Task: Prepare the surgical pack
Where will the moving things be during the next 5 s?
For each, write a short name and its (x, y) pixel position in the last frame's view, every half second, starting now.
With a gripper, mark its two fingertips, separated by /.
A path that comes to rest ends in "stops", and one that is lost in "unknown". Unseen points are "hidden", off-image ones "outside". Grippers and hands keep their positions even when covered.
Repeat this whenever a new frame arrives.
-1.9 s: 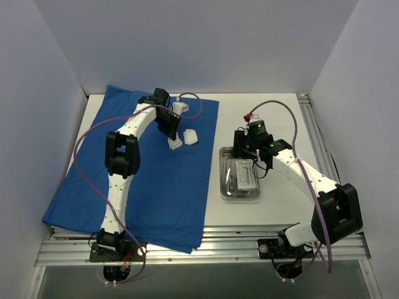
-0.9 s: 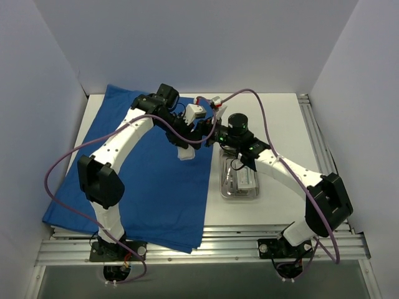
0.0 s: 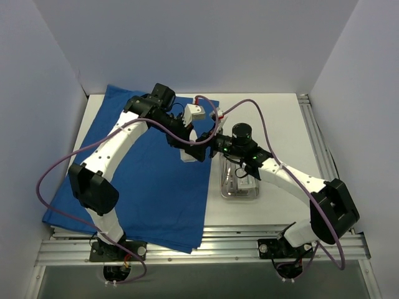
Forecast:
white gauze pad: (188, 153) (189, 150) (198, 152) (224, 157) (228, 161) stops
robot's left gripper: (190, 147)/(190, 148) (191, 147)/(191, 149) (187, 139)/(193, 154) (163, 127)/(176, 137) (159, 128)/(173, 138) (159, 128)/(172, 138) (159, 129)/(172, 138) (158, 129)/(172, 139) (162, 132)/(174, 137) (179, 128)/(191, 132) (182, 131)/(192, 134)
robot's right gripper: (186, 150)/(194, 142) (188, 153)/(191, 151) (193, 155)/(194, 155) (235, 158)/(235, 158) (228, 165)/(228, 165) (225, 166)/(226, 166) (227, 163)/(232, 164) (227, 158)/(235, 159) (228, 153)/(235, 153) stops

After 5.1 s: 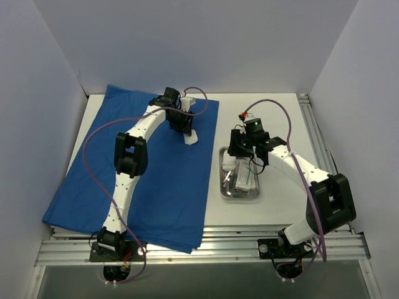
white gauze pad: (190, 136) (191, 135) (192, 131) (195, 141) (202, 145) (209, 149) (220, 153) (234, 159) (239, 161) stops
robot's left gripper: (183, 132)/(192, 134) (191, 135)/(191, 135) (190, 122)/(191, 122) (193, 136)/(193, 136) (195, 140)/(195, 140) (192, 133)/(197, 147) (178, 129)/(190, 142) stops
robot's right gripper: (229, 151)/(236, 151) (230, 152)/(237, 152) (224, 138)/(234, 137) (204, 141)/(214, 133) (197, 145)/(202, 140) (202, 145)/(202, 145) (241, 155)/(241, 155) (239, 161)/(239, 161) (242, 160)/(242, 160) (240, 158)/(246, 159) (246, 145)/(255, 145)

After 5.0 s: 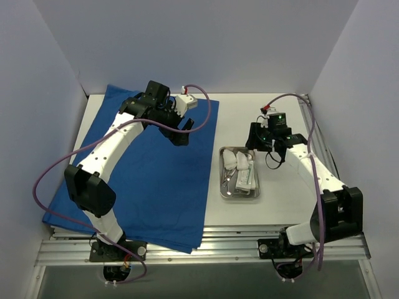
white gauze pad: (229, 159) (229, 159) (229, 159) (229, 158) (231, 156) (230, 151) (210, 146) (186, 141) (168, 147) (154, 153) (154, 153)
white gauze pad: (243, 161) (243, 161) (242, 161) (241, 160) (243, 158) (243, 154) (223, 147) (199, 140) (181, 145) (166, 149) (167, 149)
steel tray: (239, 173) (239, 173) (239, 172) (238, 172) (237, 169) (236, 165) (218, 158) (196, 152) (180, 156) (168, 160) (168, 160)
white sealed packet: (245, 176) (245, 176) (245, 176) (244, 175) (244, 173) (243, 169) (225, 160) (203, 152) (185, 157) (171, 161) (172, 161)
metal surgical instruments: (229, 176) (229, 176) (229, 176) (228, 175) (229, 172) (228, 168) (211, 162) (190, 156) (174, 162) (161, 167) (161, 167)
robot's left gripper: (175, 130)/(188, 143) (175, 130)/(187, 143) (170, 131)/(184, 144) (169, 131)/(182, 143) (155, 128)/(170, 138) (139, 138)/(156, 146) (132, 141)/(149, 148) (129, 141)/(146, 147) (132, 145)/(145, 149) (136, 143)/(147, 146) (145, 142)/(154, 146)
robot's right gripper: (247, 145)/(256, 145) (250, 171)/(257, 172) (253, 178)/(255, 178) (253, 176)/(254, 176) (253, 174)/(253, 174) (255, 170)/(255, 170) (248, 156)/(248, 156) (210, 152)/(210, 152) (181, 156)/(183, 155) (191, 145)/(202, 142) (206, 135)/(215, 136)

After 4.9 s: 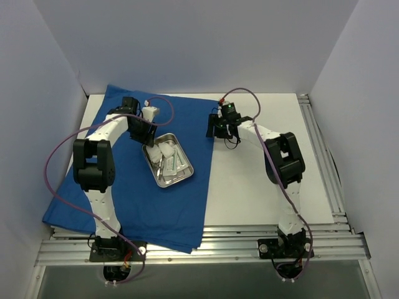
white gauze pad: (154, 153) (156, 153) (152, 150) (144, 154) (162, 158) (173, 167) (175, 169) (175, 169) (175, 174) (176, 176) (177, 178)
white gauze pad: (166, 149) (168, 148) (161, 139) (152, 143) (171, 147) (181, 155) (182, 156) (182, 156) (179, 160) (179, 162) (180, 164)
steel tray: (168, 160) (171, 158) (168, 147) (161, 150) (179, 154) (189, 162) (191, 163) (190, 163) (190, 164) (191, 166) (192, 168)
white sealed packet: (171, 161) (175, 159) (175, 145) (167, 147) (186, 152) (197, 159) (198, 160) (198, 160) (195, 160) (196, 161) (197, 163)
metal surgical instruments: (161, 167) (165, 166) (168, 156) (162, 159) (179, 164) (192, 171) (193, 172) (193, 172) (194, 172) (195, 174) (196, 176)
blue surgical drape: (142, 171) (142, 171) (147, 171) (171, 172) (193, 176) stops
robot's left gripper: (144, 142)/(154, 146) (148, 144)/(150, 144) (138, 147)/(139, 148) (129, 151)/(129, 151) (154, 156)/(155, 156) (159, 170)/(169, 172) (96, 170)/(115, 168) (92, 194)/(101, 193) (98, 186)/(98, 186) (98, 171)/(99, 171) (99, 171)/(99, 171)
robot's right gripper: (207, 135)/(217, 136) (197, 130)/(205, 132) (202, 133)/(202, 133) (241, 144)/(241, 144) (262, 154)/(271, 161) (234, 153)/(245, 156) (216, 164)/(223, 164) (214, 168)/(219, 168) (214, 161)/(215, 161) (215, 160)/(215, 160) (217, 162)/(217, 162)

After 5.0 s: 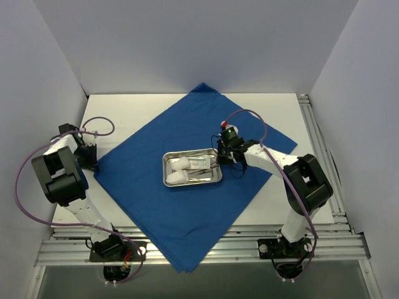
white gauze pad: (177, 178) (177, 177) (176, 176) (174, 171) stops
blue surgical drape: (195, 173) (195, 173) (195, 173) (195, 173) (195, 173) (195, 173) (195, 173) (195, 173) (195, 173) (194, 173) (194, 164)
robot's left gripper: (99, 171)/(99, 171) (99, 171)/(99, 171) (99, 171)/(99, 171) (99, 171)/(99, 171) (99, 171)/(99, 171) (99, 171)/(99, 171) (88, 167)/(104, 165) (83, 165)/(102, 164) (82, 165)/(101, 163) (81, 162)/(100, 160) (81, 157)/(100, 156)
robot's right gripper: (217, 162)/(217, 162) (217, 164)/(217, 164) (217, 165)/(218, 165) (214, 162)/(214, 162) (213, 161)/(215, 162) (194, 157)/(213, 155) (162, 243)/(172, 225) (163, 258)/(169, 240) (166, 254)/(171, 240) (173, 244)/(173, 244) (175, 211)/(175, 211)

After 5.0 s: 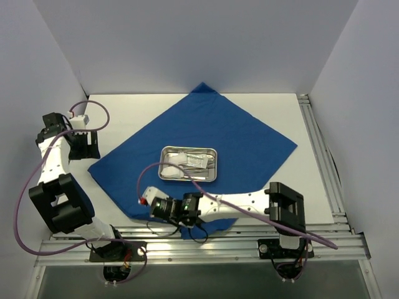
blue surgical drape: (194, 165) (198, 153) (198, 149) (198, 146) (198, 146) (198, 146) (198, 147) (196, 155) (196, 159) stops
robot's left gripper: (81, 158)/(100, 157) (100, 139)/(117, 141) (115, 137)/(130, 139) (125, 138)/(140, 141) (132, 137)/(147, 141) (158, 125)/(161, 125) (178, 138)/(179, 138) (174, 151)/(176, 152) (170, 157)/(172, 158) (154, 142)/(157, 144) (151, 179)/(153, 181)
robot's right gripper: (174, 215)/(175, 215) (186, 156)/(186, 156) (191, 133)/(191, 133) (193, 127)/(193, 126) (194, 111)/(208, 104) (207, 123)/(207, 123) (199, 140)/(199, 140) (197, 149)/(197, 149) (202, 155)/(202, 155) (222, 138)/(223, 137) (225, 181)/(225, 181)

